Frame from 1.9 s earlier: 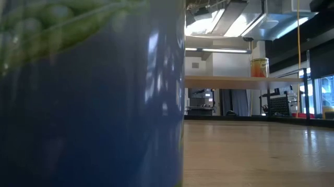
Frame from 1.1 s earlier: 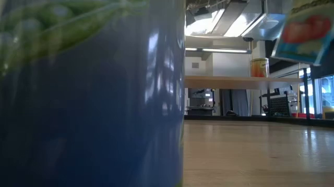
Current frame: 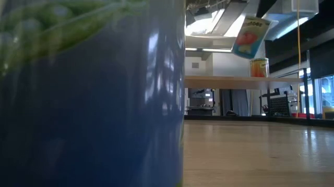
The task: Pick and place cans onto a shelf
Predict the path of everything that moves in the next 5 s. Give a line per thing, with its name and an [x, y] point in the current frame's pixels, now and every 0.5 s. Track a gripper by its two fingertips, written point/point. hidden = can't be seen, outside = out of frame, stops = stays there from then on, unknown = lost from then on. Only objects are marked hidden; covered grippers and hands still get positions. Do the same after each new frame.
tomato can: [251, 37] [245, 33] [247, 42] [248, 51] [250, 59] [251, 61] [251, 61] [252, 61] [252, 62] [252, 63] [252, 65]
robot's right gripper: [257, 21]/[257, 21] [251, 16]/[251, 16] [247, 26]/[247, 26] [245, 37]/[245, 37] [247, 43]/[247, 43] [246, 47]/[246, 47] stops

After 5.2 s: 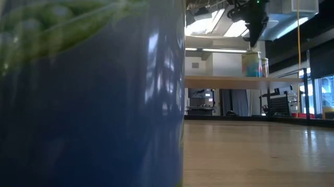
tomato can: [252, 65] [250, 65] [248, 66] [244, 67] [241, 68] stops
robot's left gripper: [123, 20]/[123, 20] [123, 20]/[123, 20] [123, 20]/[123, 20] [123, 20]/[123, 20] [123, 20]/[123, 20] [123, 20]/[123, 20] [123, 20]/[123, 20] [124, 18]/[123, 18] [132, 8]/[133, 5] [130, 27]/[130, 25] [132, 41]/[128, 41]
robot's right gripper: [252, 47]/[252, 47] [268, 68]/[268, 68] [256, 71]/[257, 71] [248, 69]/[248, 69] [243, 68]/[243, 68] [241, 67]/[241, 67] [231, 56]/[231, 56] [236, 2]/[236, 2] outside outside outside

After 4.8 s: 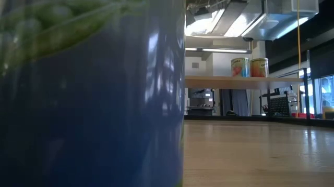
cherries can: hidden hidden hidden hidden hidden [171, 103] hidden [189, 37] [195, 19] [195, 17] [197, 52]
robot's left gripper: [128, 29]/[125, 28] [145, 41]/[141, 42] [153, 60]/[149, 63] [155, 57]/[150, 59] [152, 61]/[147, 63] [157, 76]/[153, 79] [157, 77]/[157, 77] [179, 33]/[179, 33] outside outside [198, 37]/[198, 37]

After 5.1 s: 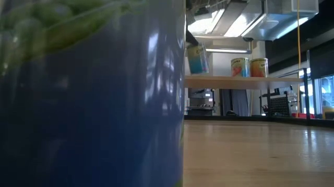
cherries can: [197, 59] [196, 60] [195, 61] [194, 61] [193, 62] [193, 62] [193, 62] [193, 62] [196, 63] [200, 64] [204, 65]
robot's left gripper: [197, 43]/[197, 43] [195, 48]/[195, 48] [197, 47]/[197, 47] [195, 45]/[196, 45] [196, 42]/[196, 43] [187, 6]/[187, 6] outside outside outside stops
robot's right gripper: outside outside outside outside outside outside [191, 7]/[191, 7] [179, 45]/[179, 45] [186, 55]/[186, 55] [195, 56]/[195, 56] [187, 57]/[188, 57]

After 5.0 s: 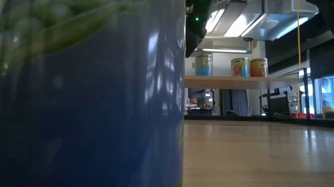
cherries can: [204, 65] [208, 66] [211, 67] [213, 67] [215, 67] [218, 67] stops
robot's left gripper: outside outside outside outside outside outside outside [60, 16]/[59, 14] [4, 42]/[3, 41] [2, 49]/[3, 49] [9, 52]/[11, 52]
robot's right gripper: [187, 57]/[188, 57] [195, 61]/[195, 61] [203, 61]/[203, 61] [194, 61]/[194, 61] [202, 64]/[202, 64] [194, 59]/[194, 59] [187, 14]/[187, 14] outside outside outside outside

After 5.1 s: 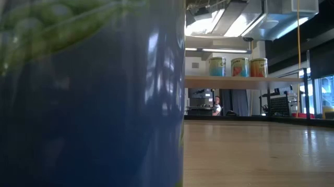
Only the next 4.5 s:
light blue and yellow can: hidden hidden hidden hidden hidden hidden [175, 77] [180, 98] [181, 104] [181, 104]
robot's left gripper: [7, 51]/[9, 51] [1, 55]/[4, 56] outside outside [44, 46]/[44, 46] [119, 25]/[119, 25] [171, 44]/[171, 44] [179, 76]/[179, 76] [180, 83]/[180, 83] [179, 83]/[178, 83]

